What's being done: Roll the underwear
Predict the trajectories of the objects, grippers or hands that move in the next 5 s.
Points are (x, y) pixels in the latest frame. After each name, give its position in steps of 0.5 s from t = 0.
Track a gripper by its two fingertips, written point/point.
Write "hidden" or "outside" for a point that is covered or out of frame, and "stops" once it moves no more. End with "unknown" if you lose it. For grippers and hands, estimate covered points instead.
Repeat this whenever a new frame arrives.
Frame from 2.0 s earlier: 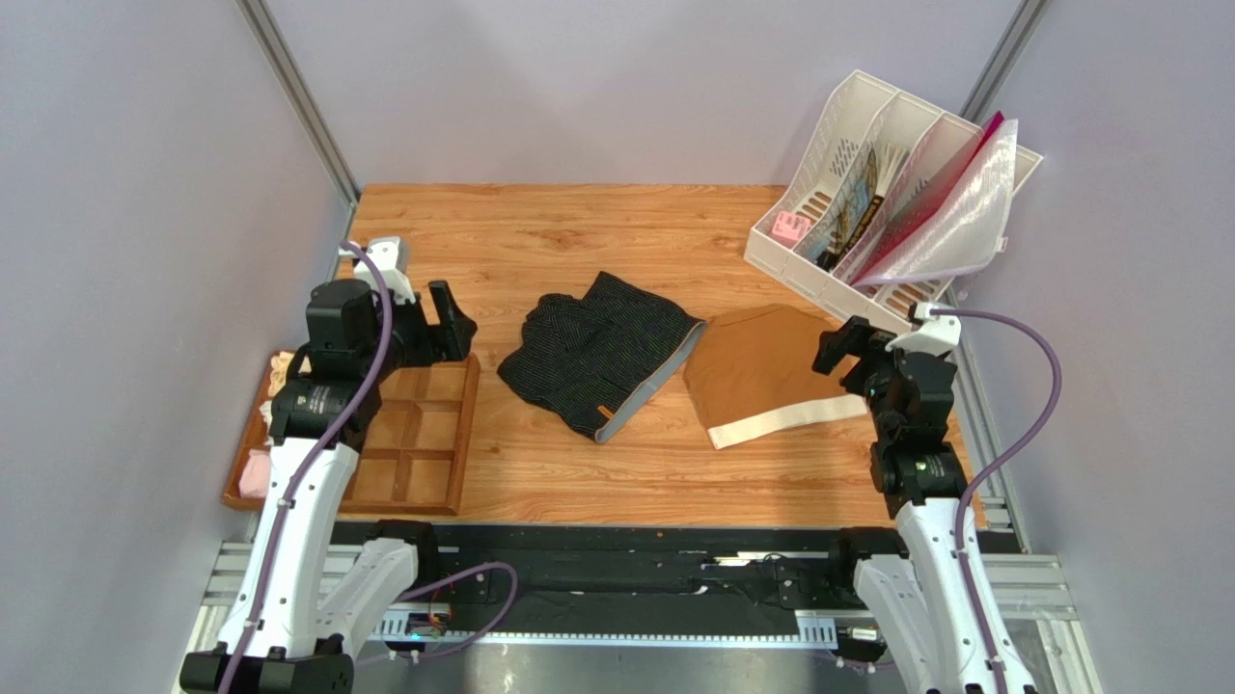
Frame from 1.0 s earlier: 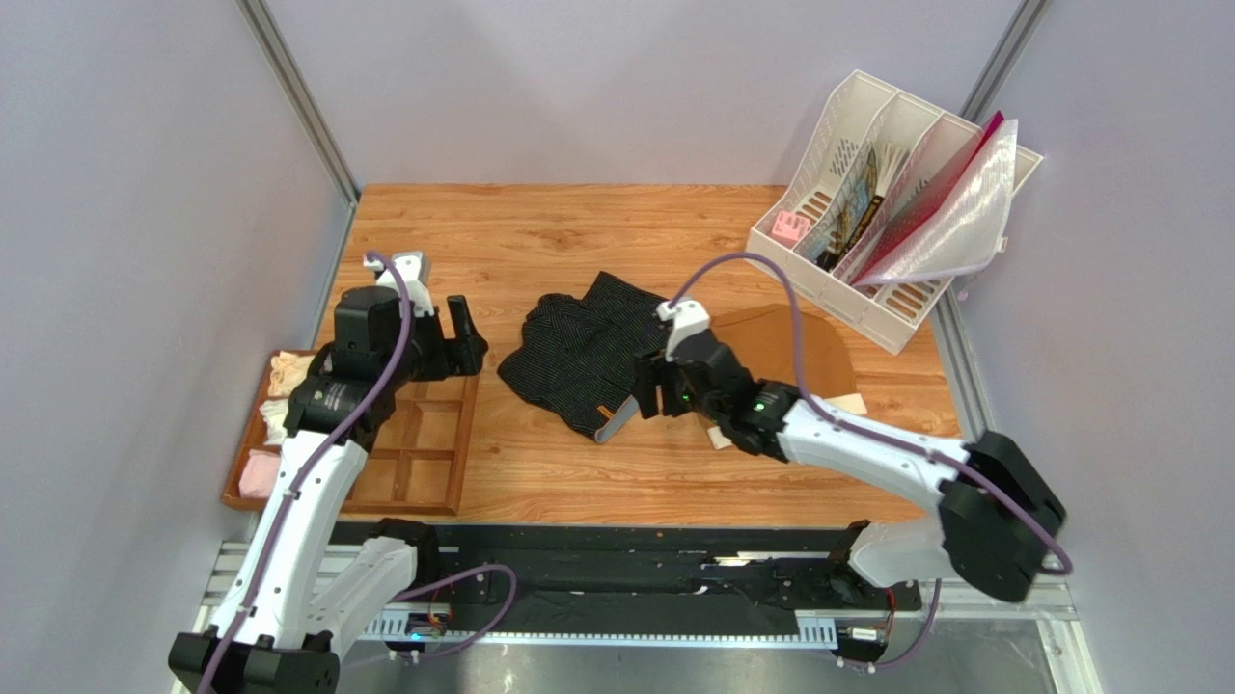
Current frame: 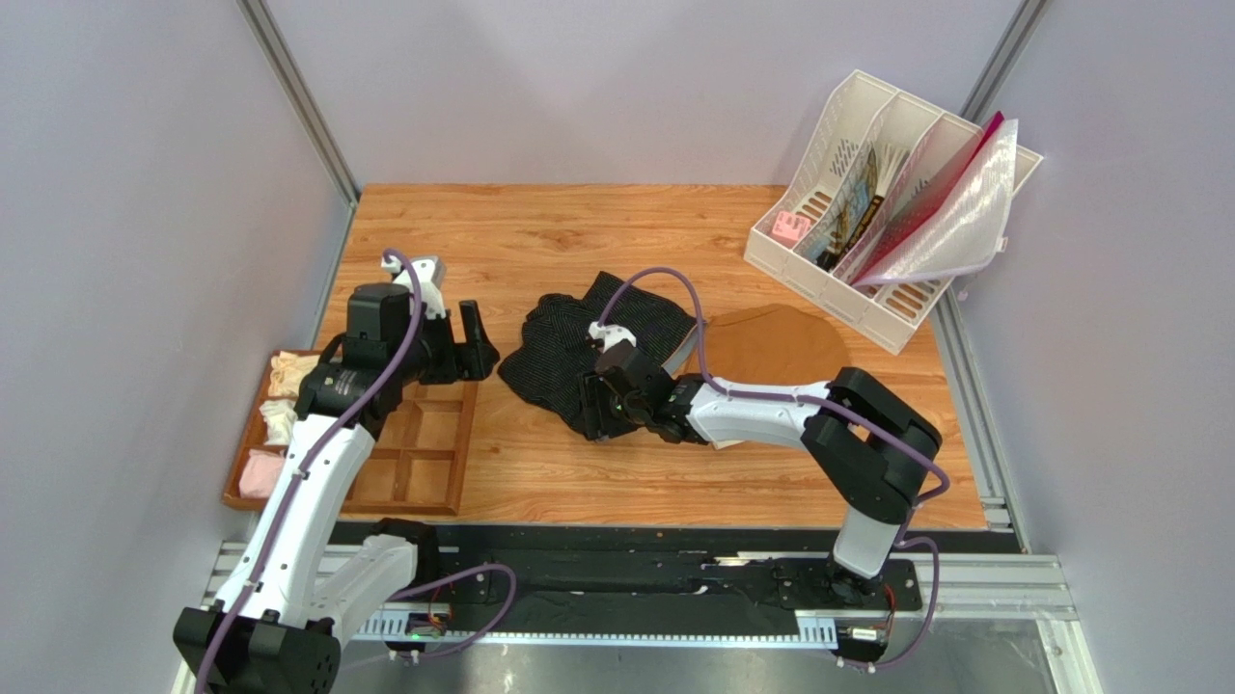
black striped underwear: (598, 355) (598, 355) (598, 355) (595, 361) (610, 397) stops
robot's left gripper: (450, 357)/(496, 354) (451, 358)/(496, 355) (451, 358)/(497, 355) (464, 364)/(508, 361) (508, 429)/(545, 426) (514, 439)/(545, 435) (518, 443)/(549, 439) (525, 451)/(552, 449) stops
robot's right gripper: (579, 426)/(601, 419) (581, 433)/(605, 429) (581, 433)/(589, 432) (607, 458)/(607, 458) (659, 489)/(660, 489) (668, 482)/(692, 481) (663, 477)/(680, 476) (664, 479)/(664, 479) (675, 470)/(675, 470) (661, 480)/(673, 481) (654, 488)/(666, 489)

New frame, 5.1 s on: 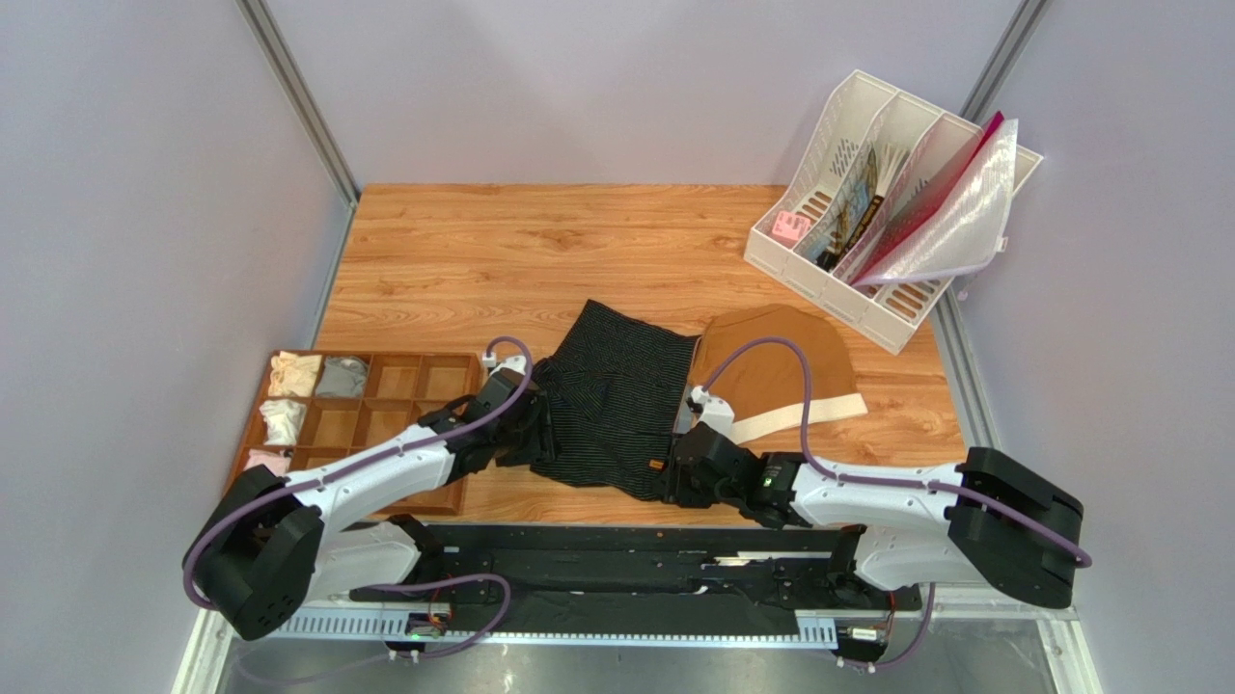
robot's left gripper: (532, 453)/(559, 449) (536, 453)/(561, 449) (539, 455)/(566, 452) (552, 479)/(572, 476) (549, 494)/(568, 488) (572, 494)/(572, 494) (548, 496)/(548, 496) stops
robot's right gripper: (652, 488)/(665, 489) (656, 491)/(656, 491) (680, 487)/(680, 487) (697, 490)/(697, 490) (696, 490)/(696, 490) (696, 490)/(696, 490) (691, 412)/(720, 417) (660, 350)/(681, 351) (666, 351)/(687, 352) (674, 358)/(685, 358) (685, 358)/(685, 358)

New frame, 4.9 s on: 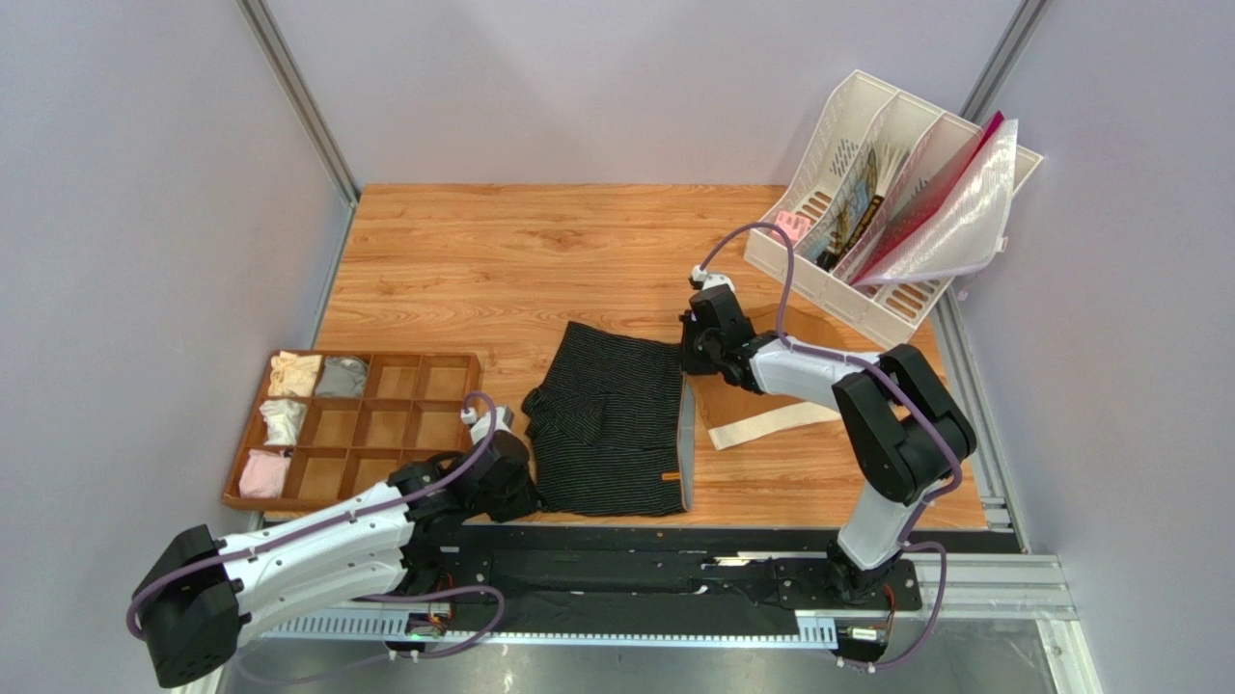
black striped underwear: (614, 422) (615, 422) (616, 422) (616, 422) (616, 422) (616, 422) (616, 421) (617, 416) (622, 406) (622, 393) (619, 385)
robot's left gripper: (544, 501)/(544, 501) (544, 501)/(544, 501) (543, 499)/(543, 499) (547, 496)/(547, 496) (546, 496)/(546, 496) (546, 497)/(546, 497) (546, 497)/(546, 497) (554, 478)/(554, 478) (556, 435)/(556, 435) (568, 375)/(568, 375) (572, 334)/(572, 334)
robot's right gripper: (682, 358)/(682, 358) (692, 356)/(692, 356) (670, 348)/(699, 347) (669, 487)/(695, 482) (672, 502)/(697, 501) (670, 507)/(692, 507) (683, 510)/(684, 510) (680, 499)/(680, 499) (683, 448)/(683, 448) (693, 384)/(693, 384) (689, 354)/(689, 354)

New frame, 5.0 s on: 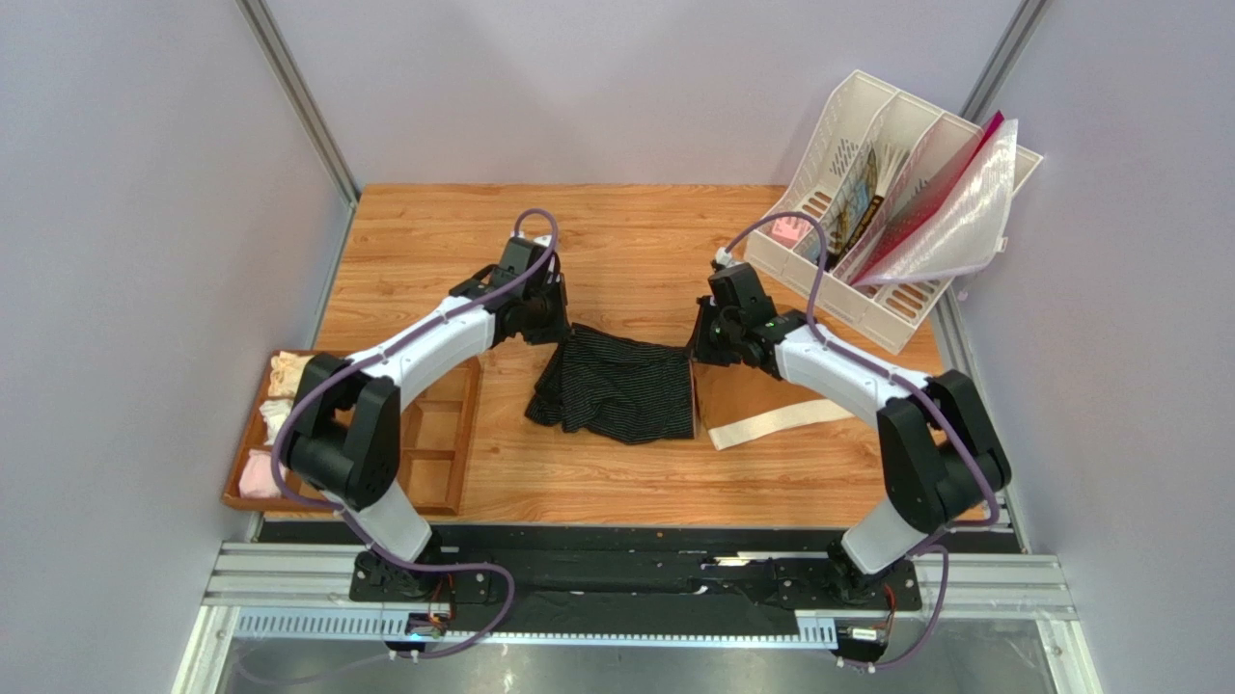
robot's left gripper: (571, 336)/(571, 336) (575, 335)/(575, 335) (567, 336)/(586, 335) (556, 335)/(577, 334) (563, 367)/(583, 365) (568, 342)/(582, 340) (568, 344)/(577, 343) (577, 339)/(577, 339) (580, 320)/(580, 320) (562, 319)/(588, 316) (571, 379)/(593, 378)
robot's right gripper: (689, 353)/(689, 353) (692, 349)/(692, 349) (677, 334)/(705, 338) (657, 381)/(672, 380) (655, 399)/(668, 399) (653, 397)/(667, 397) (654, 399)/(668, 399) (654, 399)/(668, 399) (658, 399)/(672, 399) (656, 387)/(671, 387) (659, 382)/(675, 382)

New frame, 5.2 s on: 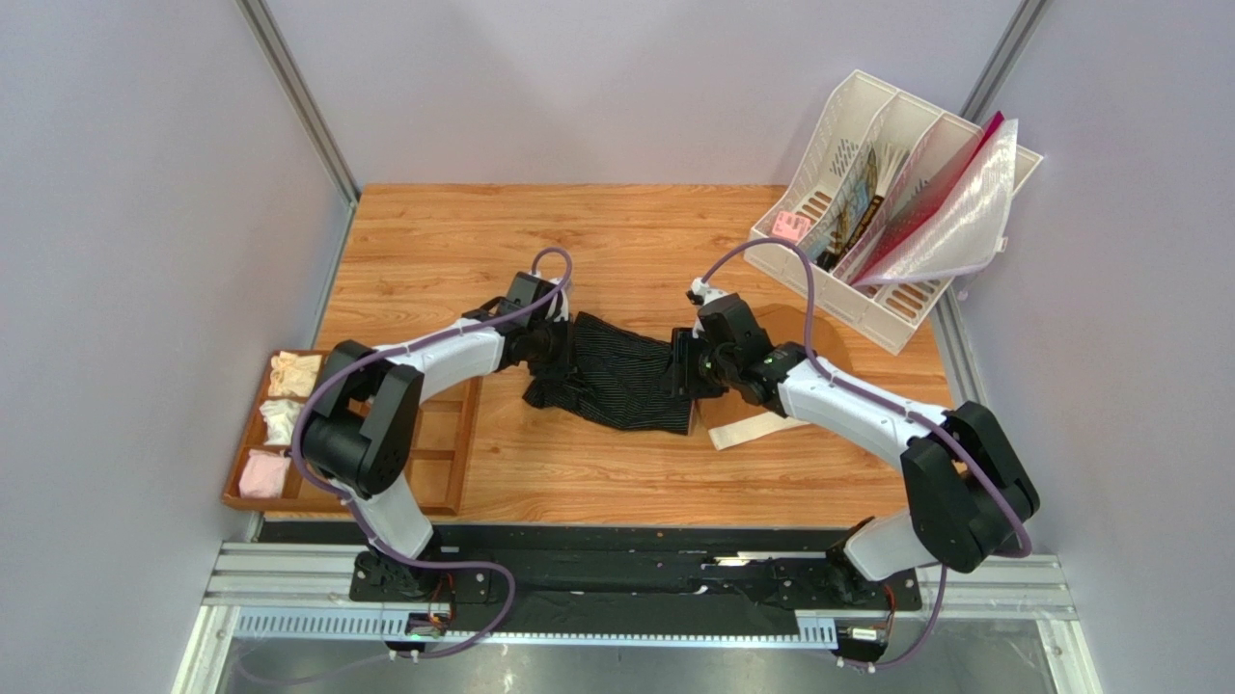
robot's left gripper: (581, 377)/(581, 377) (573, 360)/(573, 360) (532, 367)/(553, 367) (539, 377)/(557, 376) (545, 377)/(545, 377) (526, 378)/(526, 378) (519, 378)/(530, 376) (528, 380)/(541, 378) (537, 375)/(538, 375) (530, 368)/(530, 368) (513, 395)/(513, 395)

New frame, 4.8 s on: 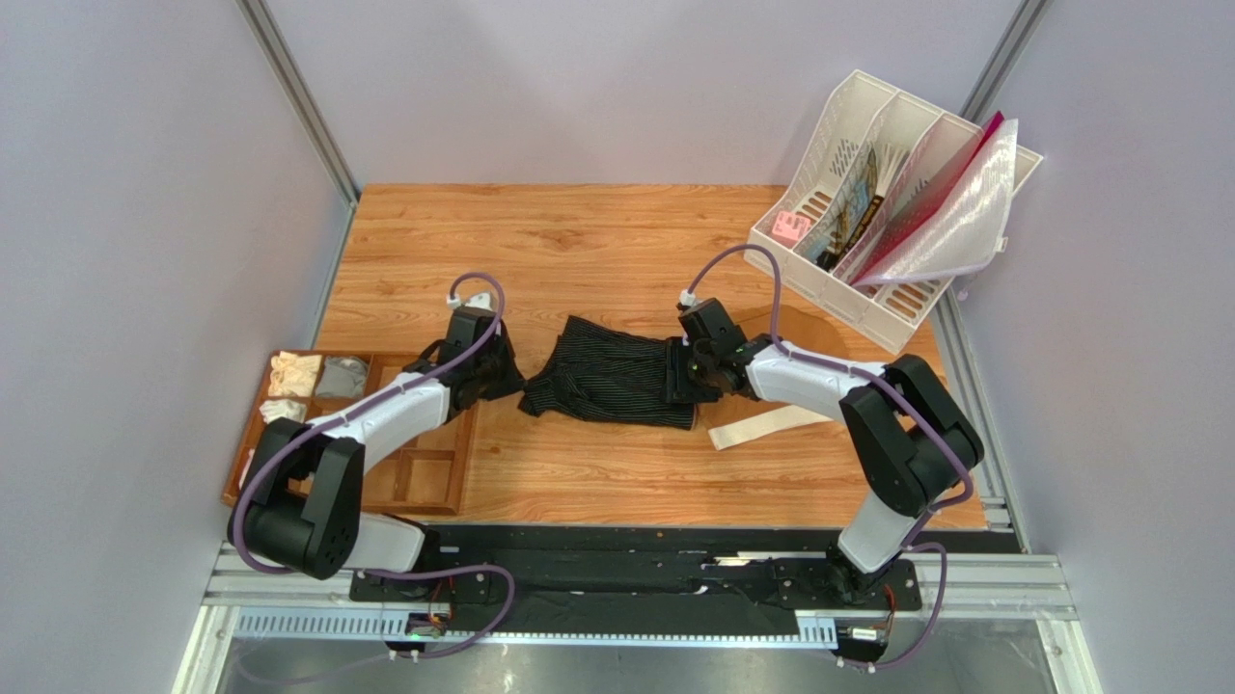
black striped underwear: (616, 376) (614, 382) (614, 384) (614, 382) (617, 374) (616, 384) (618, 384) (619, 384) (624, 380) (592, 383) (581, 387)
robot's left gripper: (521, 380)/(521, 380) (511, 396)/(514, 395) (545, 375)/(562, 372) (583, 410)/(598, 405) (556, 377)/(571, 372) (543, 350)/(560, 347) (555, 392)/(572, 388) (560, 385)/(576, 382) (565, 376)/(582, 373) (547, 400)/(572, 394) (539, 452)/(561, 445)
robot's right gripper: (664, 397)/(680, 397) (656, 396)/(677, 395) (645, 345)/(668, 343) (653, 368)/(674, 366) (648, 399)/(670, 398) (649, 376)/(672, 373) (658, 395)/(680, 390) (674, 399)/(676, 399) (684, 396)/(684, 396) (657, 411)/(657, 411) (624, 433)/(624, 433)

